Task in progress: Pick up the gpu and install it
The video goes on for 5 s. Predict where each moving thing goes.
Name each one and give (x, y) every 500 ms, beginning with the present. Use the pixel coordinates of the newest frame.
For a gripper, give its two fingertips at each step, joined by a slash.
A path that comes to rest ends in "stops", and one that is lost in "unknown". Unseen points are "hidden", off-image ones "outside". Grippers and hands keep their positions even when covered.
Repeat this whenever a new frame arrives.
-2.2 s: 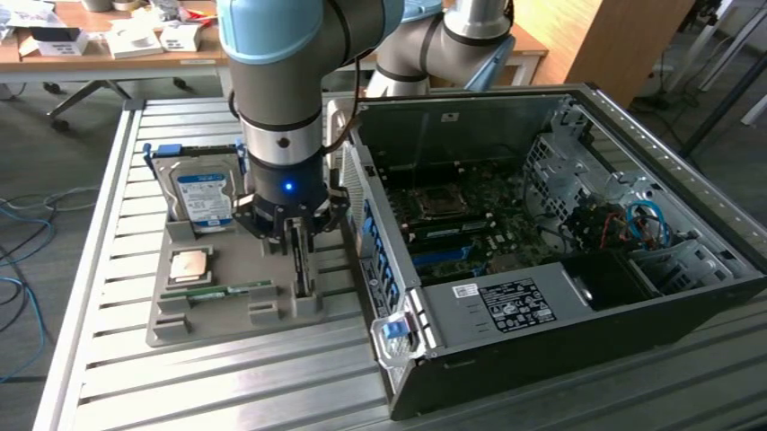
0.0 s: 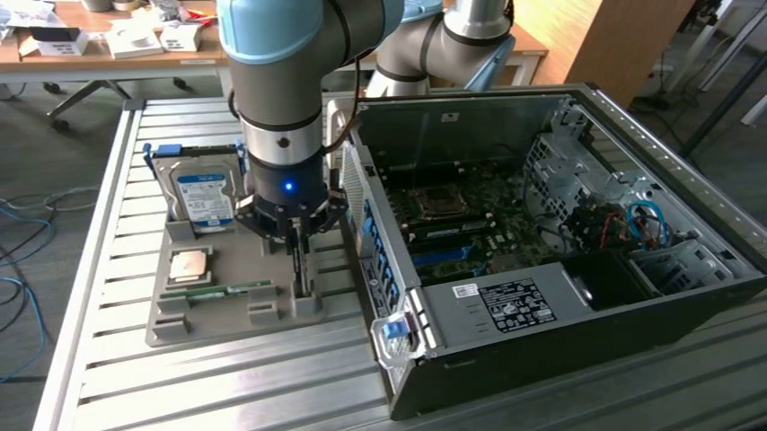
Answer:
graphics card: (298, 253) (298, 253) (298, 252) (298, 250) (298, 246) (297, 240) (297, 233) (296, 226) (295, 218) (295, 209) (294, 201)
gripper: (306, 248)/(293, 249) (305, 248)/(293, 249) (306, 248)/(294, 249) (305, 244)/(293, 246) (305, 240)/(292, 241) (304, 233)/(292, 235) (304, 226)/(291, 227) (303, 218)/(290, 219) (302, 209)/(289, 211) (302, 201)/(288, 202) (301, 194)/(287, 195)

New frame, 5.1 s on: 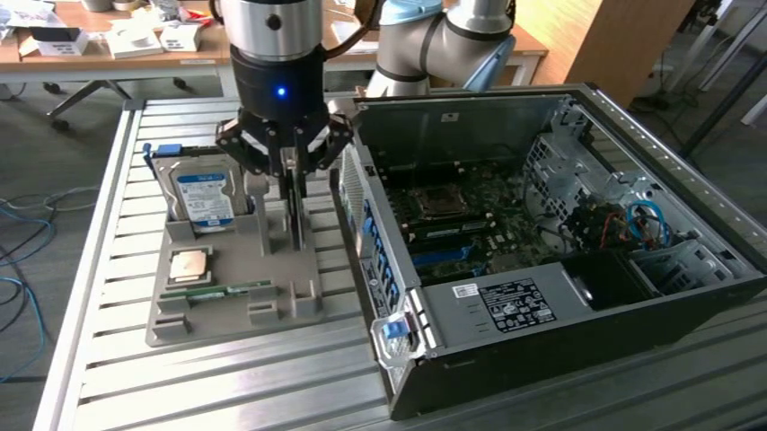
graphics card: (294, 200) (294, 195) (294, 192) (293, 189) (292, 187) (292, 186) (292, 184) stops
gripper: (301, 193)/(287, 194) (301, 188)/(286, 189) (301, 185)/(286, 186) (300, 183)/(286, 184) (300, 182)/(286, 183) (300, 180)/(286, 181) (300, 179)/(285, 180) stops

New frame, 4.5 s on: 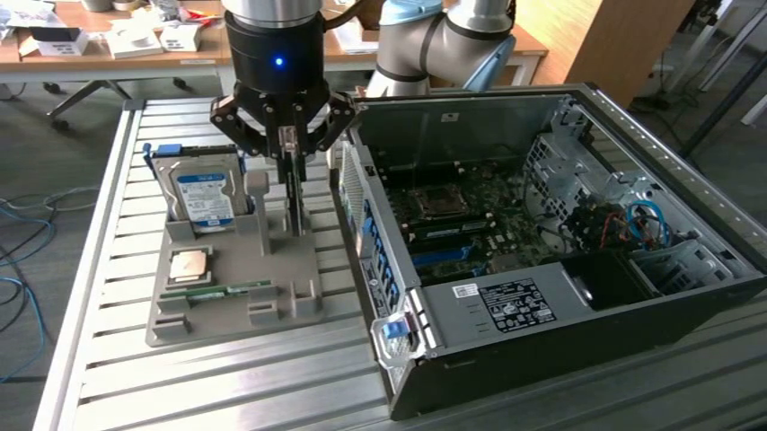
graphics card: (292, 182) (292, 179) (292, 174) (291, 168) (291, 163) (291, 159) (290, 155) (290, 151) (290, 145) (289, 140) (289, 135)
gripper: (300, 177)/(285, 178) (300, 173)/(285, 175) (299, 167)/(284, 168) (299, 163)/(284, 164) (299, 161)/(283, 162) (299, 159)/(283, 160) (298, 155)/(283, 156) (298, 149)/(282, 150) (297, 142)/(281, 143) (297, 136)/(280, 137) (297, 132)/(280, 133)

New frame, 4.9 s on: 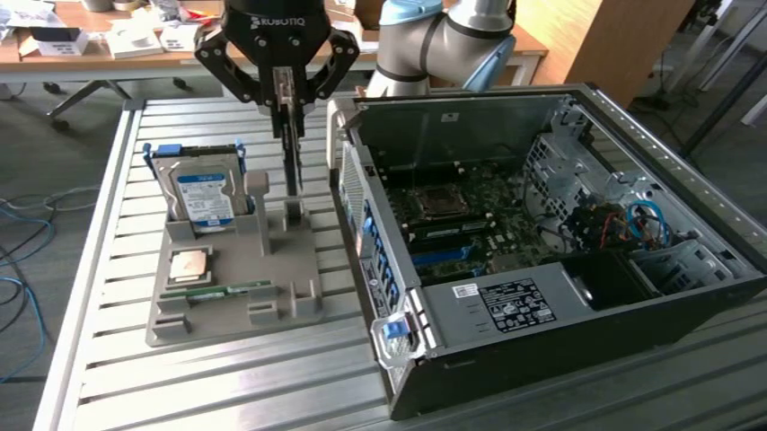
graphics card: (289, 135) (289, 135) (289, 134) (291, 134) (299, 133) (307, 132) (315, 131) (328, 130) (342, 129) (354, 127) (367, 126)
gripper: (297, 133)/(280, 134) (297, 132)/(280, 133) (297, 132)/(280, 133) (299, 132)/(283, 133) (305, 131)/(289, 132) (314, 130)/(297, 131) (323, 129)/(307, 130) (333, 128)/(317, 129) (345, 126)/(330, 127) (358, 124)/(342, 125) (370, 122)/(355, 123)

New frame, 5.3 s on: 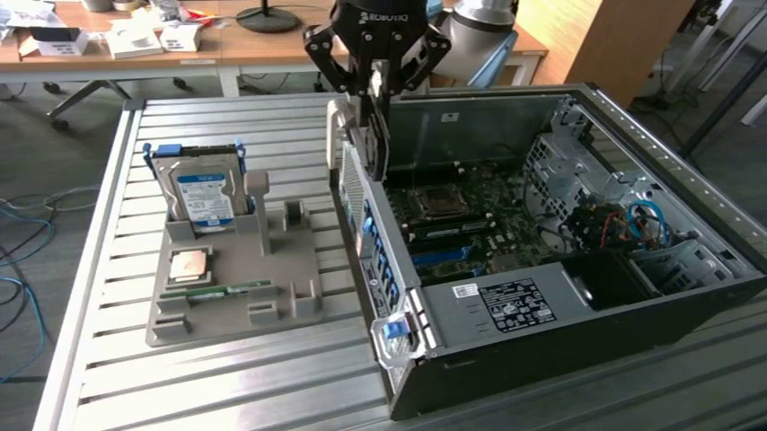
graphics card: (375, 126) (386, 125) (397, 124) (409, 122) (419, 121) (430, 121) (440, 120) (450, 119) (459, 118) (467, 117) (476, 116)
gripper: (377, 121)/(362, 122) (389, 119)/(375, 120) (401, 117)/(386, 118) (413, 116)/(399, 116) (424, 114)/(410, 115) (434, 112)/(420, 113) (444, 111)/(430, 112) (453, 109)/(440, 110) (462, 108)/(449, 109) (471, 107)/(458, 108) (479, 106)/(466, 107)

